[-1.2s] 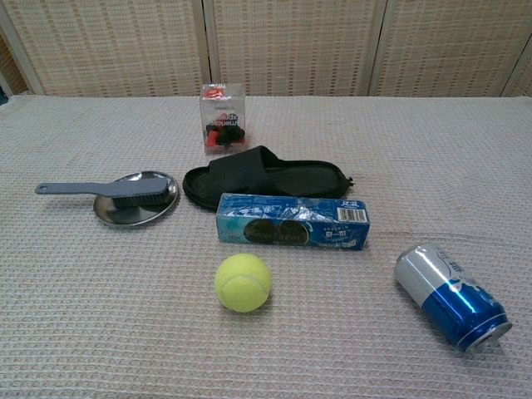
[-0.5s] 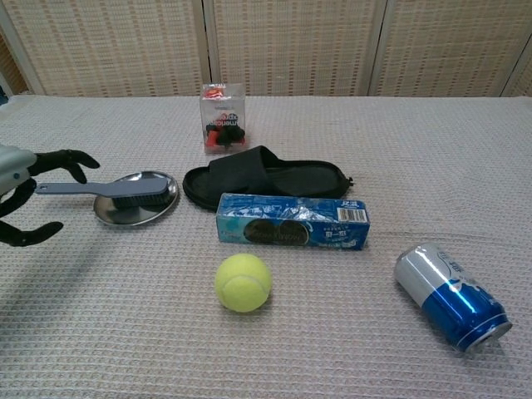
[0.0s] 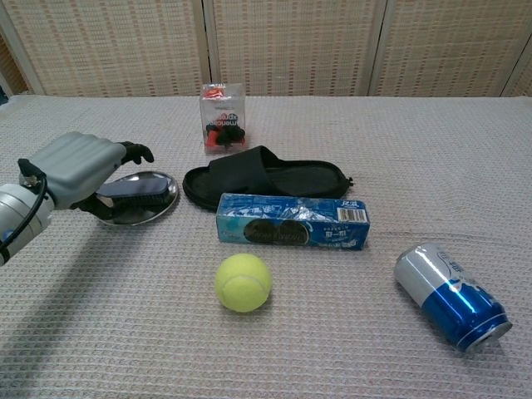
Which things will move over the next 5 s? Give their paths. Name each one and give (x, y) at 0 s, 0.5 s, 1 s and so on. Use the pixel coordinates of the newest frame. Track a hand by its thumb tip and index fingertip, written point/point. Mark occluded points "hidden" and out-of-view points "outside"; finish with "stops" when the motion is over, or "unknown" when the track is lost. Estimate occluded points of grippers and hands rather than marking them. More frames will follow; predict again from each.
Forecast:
grey shoe brush: (106, 191) (106, 191) (105, 191) (109, 185) (137, 159) (157, 149) (164, 153) (194, 158) (196, 163) (193, 165) (190, 165)
left robot hand: (111, 216)/(152, 160) (123, 208)/(153, 169) (127, 207)/(140, 177) (128, 201)/(144, 170) (153, 174)/(170, 143) (173, 164)/(191, 133) (179, 168)/(197, 137) (207, 172)/(226, 142) (209, 177)/(229, 149) (206, 178)/(226, 151) (204, 179)/(224, 151)
right robot hand: outside outside outside outside (474, 215)/(423, 154) (367, 185)/(329, 153) (354, 195)/(314, 176) (356, 199)/(314, 181) (360, 197)/(319, 179) stops

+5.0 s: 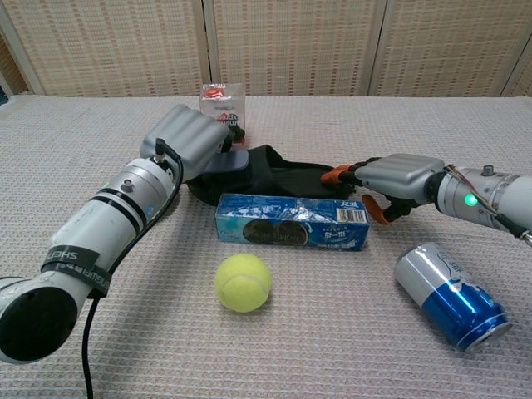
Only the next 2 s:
grey shoe brush: (190, 165) (172, 163) (147, 167) (113, 182) (103, 189)
left robot hand: (204, 179)/(224, 151) (187, 183)/(208, 149) (163, 184)/(183, 150) (132, 198)/(150, 165) (123, 206)/(153, 162)
right robot hand: (364, 197)/(322, 179) (366, 193)/(323, 168) (369, 181)/(328, 121) (374, 165)/(333, 97) (374, 169)/(333, 100)

